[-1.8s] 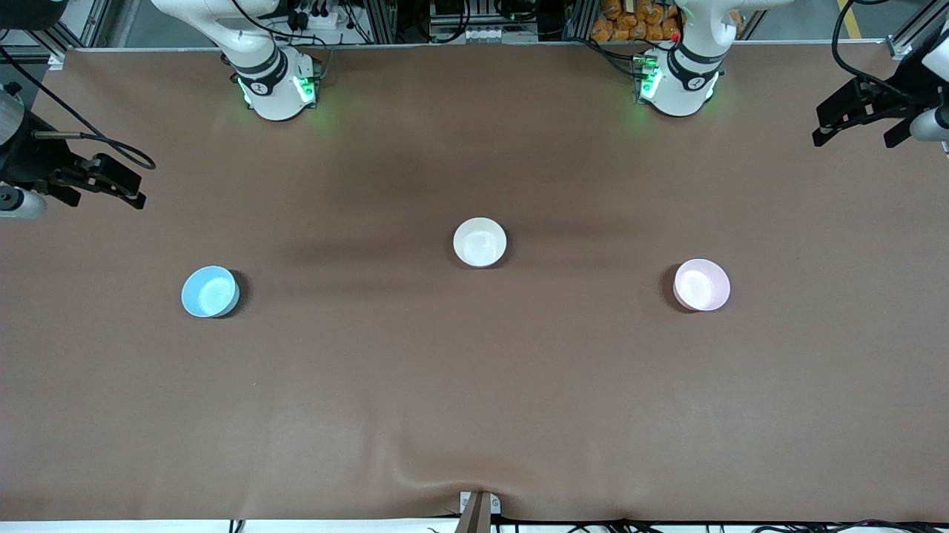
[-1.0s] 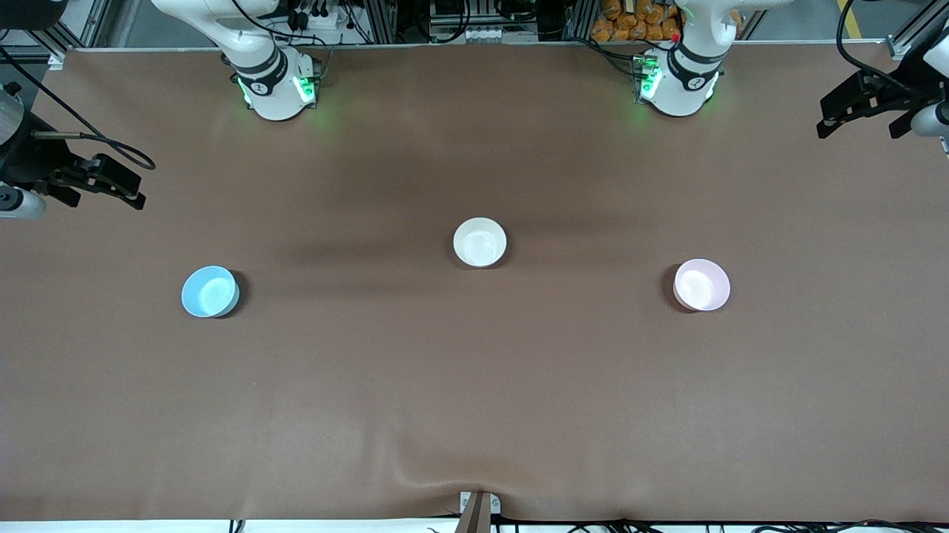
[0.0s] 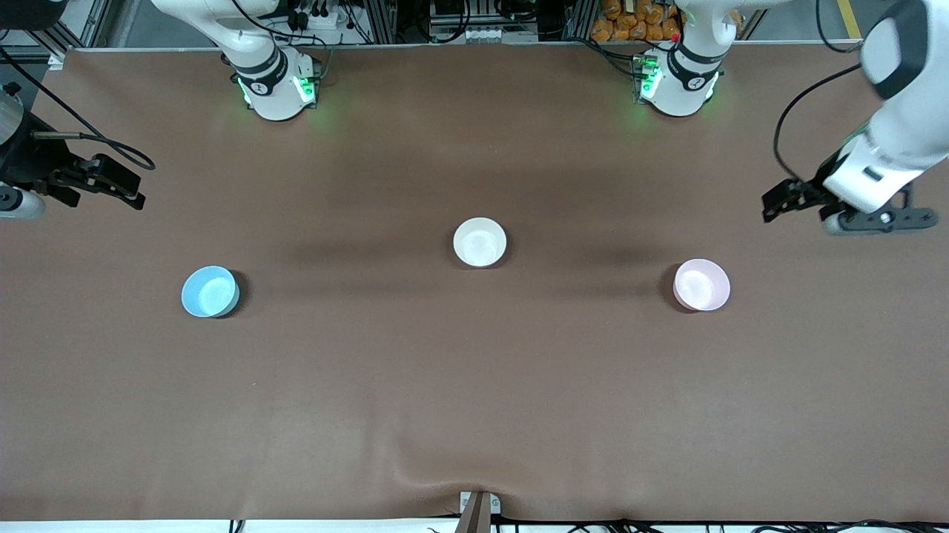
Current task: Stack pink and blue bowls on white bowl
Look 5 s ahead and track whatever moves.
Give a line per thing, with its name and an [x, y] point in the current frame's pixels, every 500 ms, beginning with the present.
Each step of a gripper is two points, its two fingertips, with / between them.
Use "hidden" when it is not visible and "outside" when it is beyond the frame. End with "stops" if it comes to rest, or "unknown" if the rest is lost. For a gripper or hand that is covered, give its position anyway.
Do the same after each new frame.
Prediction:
pink bowl: [701, 284] [701, 284] [701, 284] [701, 284] [702, 284] [702, 284] [689, 280] [645, 268] [600, 255] [563, 245] [528, 236]
robot's left gripper: [766, 219]/[818, 218] [742, 252]/[786, 248] [724, 269]/[762, 266] [724, 281]/[755, 278] [720, 282]/[741, 280] [721, 283]/[729, 283] [725, 284]/[726, 284] [685, 267]/[687, 267] [625, 254]/[626, 253] [583, 242]/[585, 241] [541, 231]/[542, 231]

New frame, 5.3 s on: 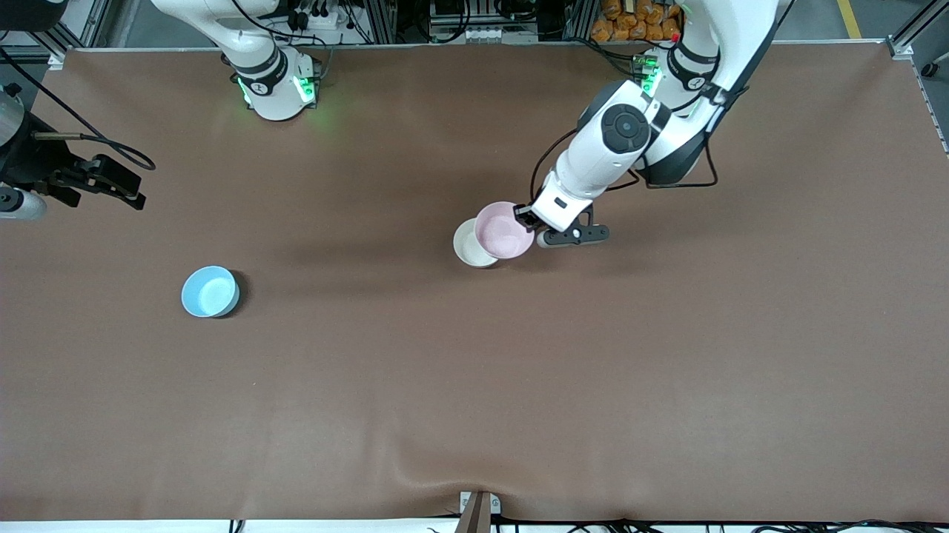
pink bowl: [504, 230] [490, 230] [482, 233] [477, 237] stops
robot's left gripper: [528, 228]/[529, 228] [514, 229]/[515, 229] [505, 228]/[506, 227] [501, 231]/[502, 231] [502, 233]/[503, 232] [498, 238]/[516, 234] [577, 246]/[628, 234] [698, 236]/[755, 220] [748, 210]/[809, 194] [785, 181]/[848, 168] [800, 171]/[862, 161]
robot's right gripper: [81, 201]/[140, 204] [81, 201]/[140, 204] [81, 202]/[141, 204] [82, 202]/[141, 204] [82, 202]/[141, 204] [82, 202]/[141, 204] [80, 212]/[137, 217] [78, 240]/[129, 247] [94, 264]/[137, 267] [126, 283]/[164, 285] [163, 292]/[185, 293]

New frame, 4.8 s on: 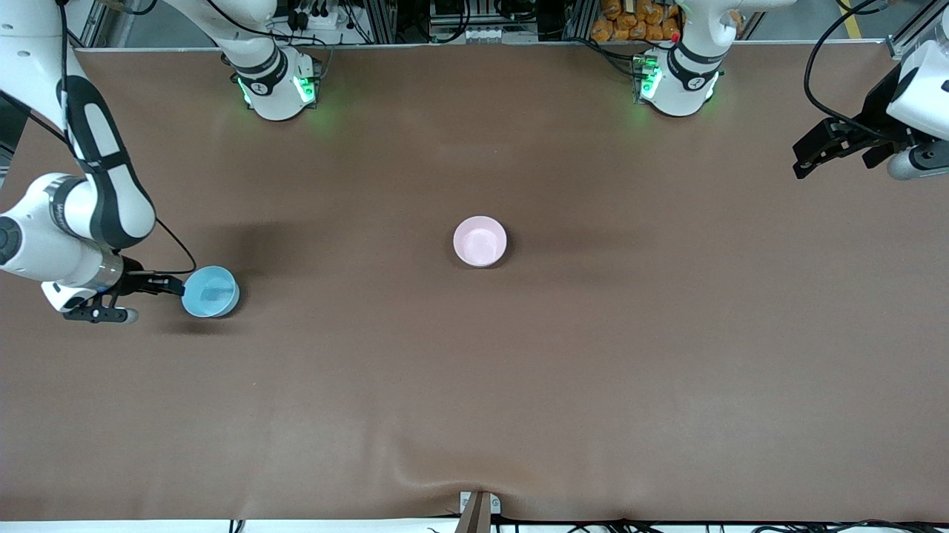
blue bowl: [211, 292] [211, 292] [209, 294] [252, 300] [338, 295] [426, 267] [465, 248] [473, 243] stops
robot's left gripper: [800, 173]/[862, 163] [804, 157]/[866, 149] [799, 150]/[863, 147] [795, 150]/[858, 149] stops
robot's right gripper: [154, 289]/[180, 290] [174, 292]/[188, 293] [182, 294]/[183, 294] [218, 294]/[219, 294] [317, 287]/[317, 287] [414, 254]/[415, 255] [450, 232]/[450, 233] [458, 222]/[458, 222] [454, 226]/[455, 227] [441, 233]/[465, 245] [353, 285]/[390, 308]

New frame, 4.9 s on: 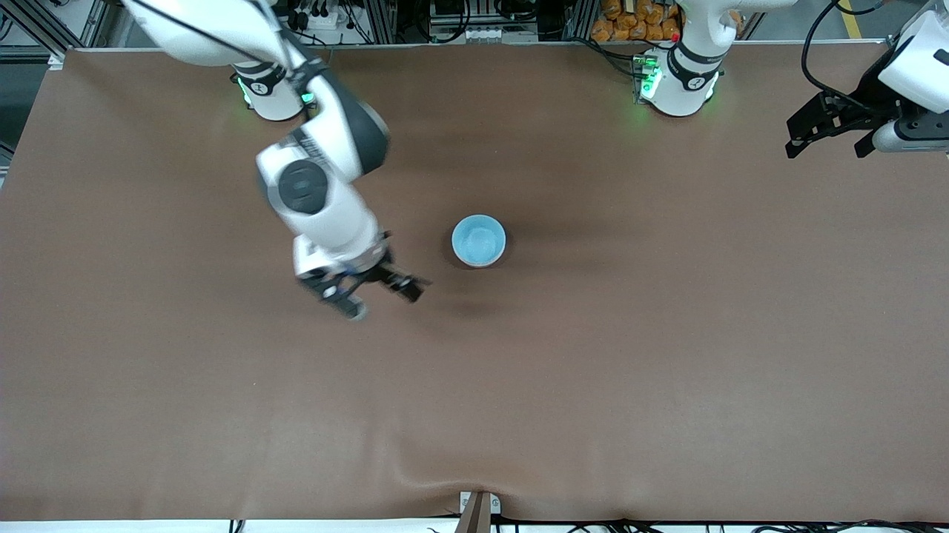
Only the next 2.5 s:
robot's right gripper: [374, 275]/[410, 297] [243, 292]/[286, 314] [130, 257]/[187, 269] [83, 211]/[145, 219] [77, 204]/[143, 203] [79, 203]/[145, 201]

